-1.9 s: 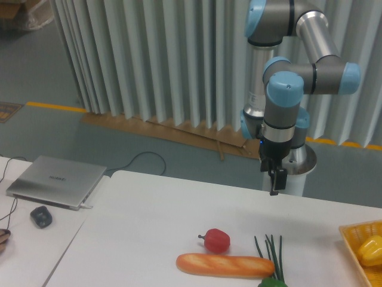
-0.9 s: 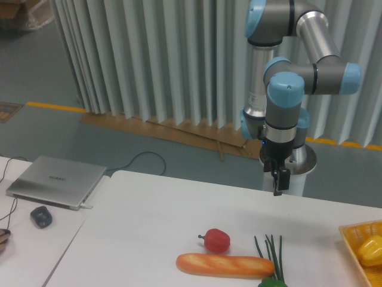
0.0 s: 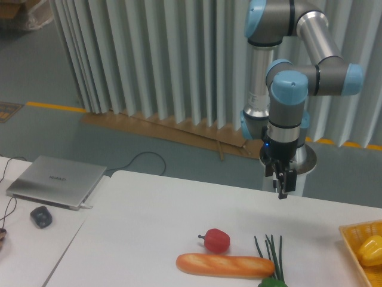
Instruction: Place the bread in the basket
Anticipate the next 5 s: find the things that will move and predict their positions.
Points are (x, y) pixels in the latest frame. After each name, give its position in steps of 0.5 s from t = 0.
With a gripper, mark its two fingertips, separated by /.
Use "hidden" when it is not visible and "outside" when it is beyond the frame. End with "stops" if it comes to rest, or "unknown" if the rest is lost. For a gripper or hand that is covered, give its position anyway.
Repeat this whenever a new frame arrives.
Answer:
gripper: (292, 148)/(275, 129) (294, 147)/(277, 129) (300, 153)/(283, 134) (301, 167)/(282, 147) (289, 186)/(270, 166) (264, 202)/(249, 181) (253, 219)/(239, 198) (255, 232)/(241, 210) (257, 228)/(243, 206) (260, 226)/(246, 205) (261, 235)/(247, 214)

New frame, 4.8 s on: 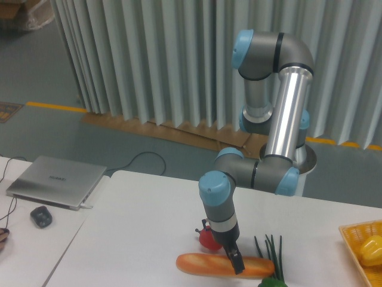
baguette bread: (225, 265) (225, 265) (226, 267) (230, 268) (235, 267) (242, 263) (253, 257) (276, 249) (306, 238) (339, 232) (361, 229)
gripper: (260, 232)/(246, 211) (262, 238)/(248, 216) (264, 239)/(253, 223) (266, 237)/(256, 224) (272, 234)/(263, 224) (279, 227)/(269, 217) (292, 221)/(279, 211) (319, 204)/(305, 194) (346, 190)/(332, 179) outside/(369, 169) outside

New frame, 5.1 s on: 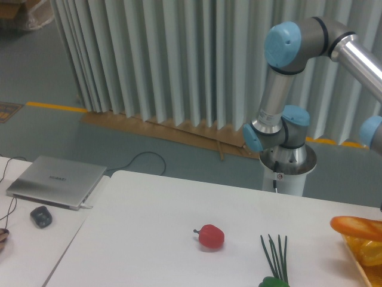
baguette bread: (365, 229) (367, 244) (371, 256) (375, 263) (377, 267) stops
gripper: outside outside outside outside outside outside outside (362, 192)/(339, 168) (330, 169)/(312, 146) (305, 160)/(290, 138) (296, 145)/(283, 125)

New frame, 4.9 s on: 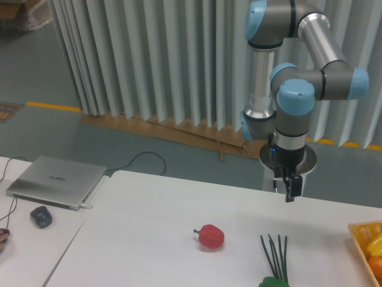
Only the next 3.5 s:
baguette bread: (377, 267) (377, 267) (378, 272) (379, 285) (370, 280) hidden hidden hidden
yellow woven basket: (371, 248) (371, 248) (366, 252) (355, 260) (366, 253) (375, 254) stops
yellow bell pepper: (377, 248) (377, 248) (372, 255) (363, 271) (366, 254) (380, 254) hidden hidden
gripper: (298, 147)/(284, 127) (293, 143)/(280, 122) (289, 143)/(277, 122) (287, 143)/(276, 123) (289, 144)/(277, 123) (289, 144)/(277, 124) (289, 144)/(277, 124) (285, 145)/(274, 124)

